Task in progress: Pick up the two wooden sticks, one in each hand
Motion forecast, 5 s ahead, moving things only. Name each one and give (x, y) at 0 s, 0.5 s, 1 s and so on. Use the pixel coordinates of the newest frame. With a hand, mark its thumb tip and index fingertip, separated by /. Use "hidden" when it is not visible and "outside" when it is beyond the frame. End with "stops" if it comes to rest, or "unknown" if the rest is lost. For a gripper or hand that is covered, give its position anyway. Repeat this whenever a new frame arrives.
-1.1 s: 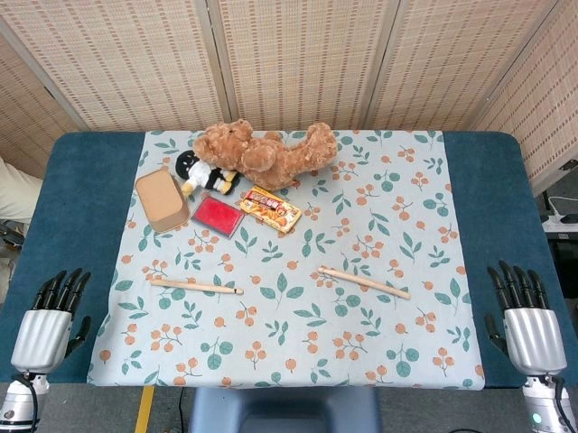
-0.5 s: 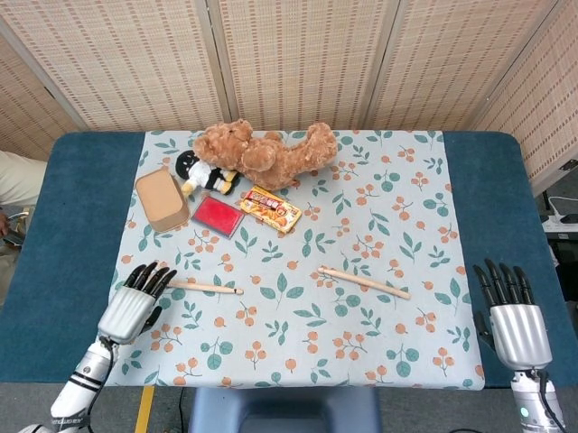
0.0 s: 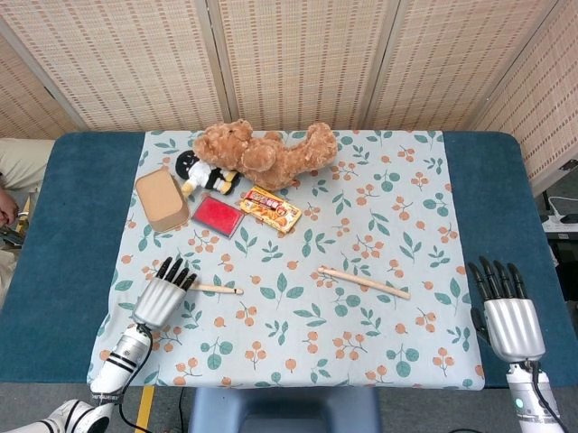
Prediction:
wooden stick: (197, 287) (197, 287) (195, 289) (195, 286) (182, 284) (166, 281) (167, 281) (167, 282) (166, 282) (167, 277) (182, 268)
wooden stick: (364, 282) (364, 282) (364, 282) (364, 282) (364, 282) (364, 282) (362, 285) (363, 292) (365, 294) (360, 292) (334, 288)
left robot hand: (182, 304)/(195, 275) (183, 304)/(196, 277) (181, 301)/(190, 279) (178, 295)/(187, 277) (164, 293)/(170, 276) (149, 288)/(154, 272) (150, 288)/(154, 272) (150, 289)/(154, 274) (149, 290)/(154, 275) (151, 285)/(155, 269) (167, 277)/(171, 261)
right robot hand: (473, 309)/(470, 263) (472, 310)/(468, 265) (470, 310)/(467, 265) (454, 305)/(447, 260) (416, 299)/(409, 264) (379, 297)/(377, 274) (380, 297)/(378, 277) (380, 299)/(378, 280) (380, 300)/(379, 281) (378, 298)/(375, 279) (356, 295)/(350, 274)

